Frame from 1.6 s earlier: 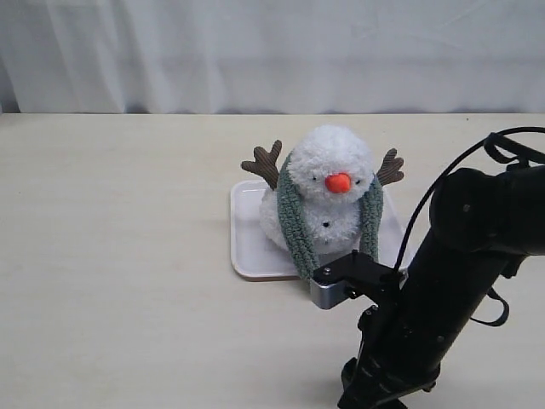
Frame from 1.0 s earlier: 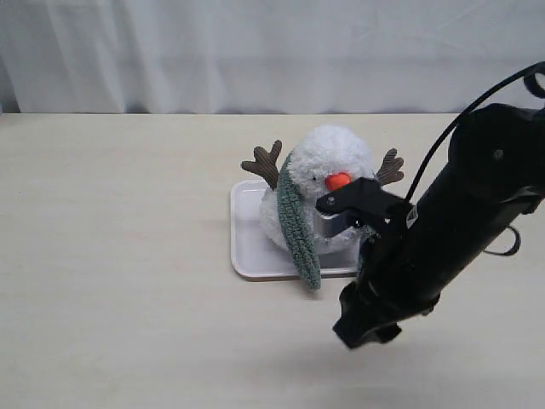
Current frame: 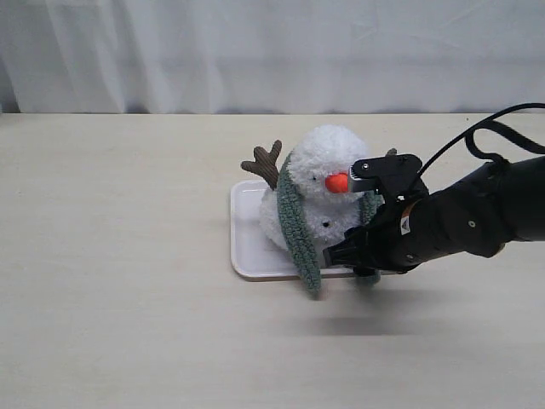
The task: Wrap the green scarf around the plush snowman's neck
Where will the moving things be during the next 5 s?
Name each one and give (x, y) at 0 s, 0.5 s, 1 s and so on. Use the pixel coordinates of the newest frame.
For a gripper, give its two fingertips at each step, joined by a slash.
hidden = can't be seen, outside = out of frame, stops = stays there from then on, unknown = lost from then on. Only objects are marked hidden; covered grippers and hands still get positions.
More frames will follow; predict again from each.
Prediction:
green scarf: (329, 222) (329, 222) (326, 222) (314, 223) (311, 223) (308, 221) (308, 221) (315, 223) (321, 225) stops
robot's right gripper: (344, 259)/(380, 251) (358, 260)/(362, 259) (356, 254)/(360, 253) (317, 256)/(320, 256) (318, 265)/(321, 265) (306, 248)/(309, 250) (306, 248)/(309, 249) (288, 259)/(328, 264) (296, 291)/(344, 287) (331, 298)/(358, 291) (372, 231)/(375, 230)

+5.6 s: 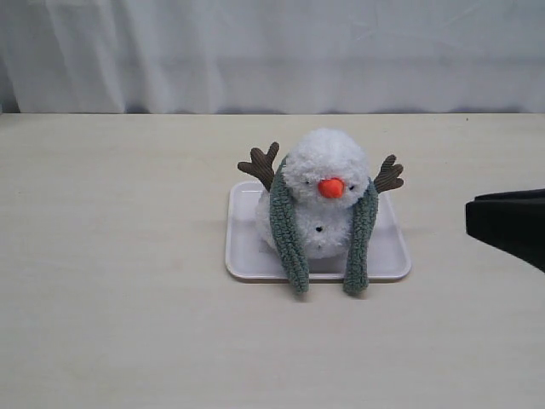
robot's right gripper: (468, 220)/(472, 218) (540, 203)/(543, 201) outside outside outside stops

